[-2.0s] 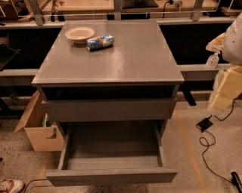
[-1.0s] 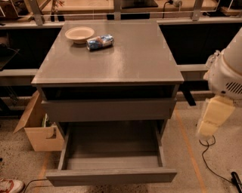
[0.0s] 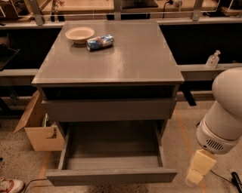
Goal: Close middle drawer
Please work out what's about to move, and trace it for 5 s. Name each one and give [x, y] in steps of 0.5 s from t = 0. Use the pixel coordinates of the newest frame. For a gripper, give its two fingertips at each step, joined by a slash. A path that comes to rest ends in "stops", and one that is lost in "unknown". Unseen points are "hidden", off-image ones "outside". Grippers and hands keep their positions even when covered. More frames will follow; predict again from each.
robot gripper: [191, 185]/[190, 176] [189, 186]/[189, 177] [181, 190]/[180, 182] [168, 191]/[168, 187] [161, 191]/[160, 191] [155, 191]/[154, 191] [150, 191]/[149, 191] [150, 191]/[150, 191] [149, 191]/[148, 191] [147, 191]/[146, 191] [146, 191]/[145, 190]

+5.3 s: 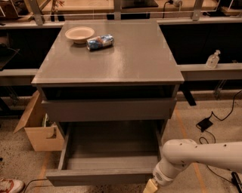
grey wooden drawer: [112, 153] [112, 152] [112, 150] [112, 148] [112, 146] [112, 143] [112, 140] [112, 136] [112, 133] [112, 132] [112, 130]
robot gripper: [146, 191]/[144, 189] [147, 188]/[145, 183] [149, 183]/[146, 178] [148, 178]/[145, 173] [146, 173]/[143, 168] [142, 166]/[139, 161] [138, 158]/[135, 154] [133, 151]/[130, 147] [130, 145]/[128, 141] [128, 142]/[126, 138] [126, 139]/[124, 135]

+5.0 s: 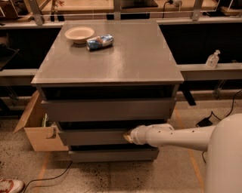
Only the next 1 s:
robot gripper: [126, 139]/[124, 135] [128, 141]/[125, 137] [133, 146]/[130, 142]

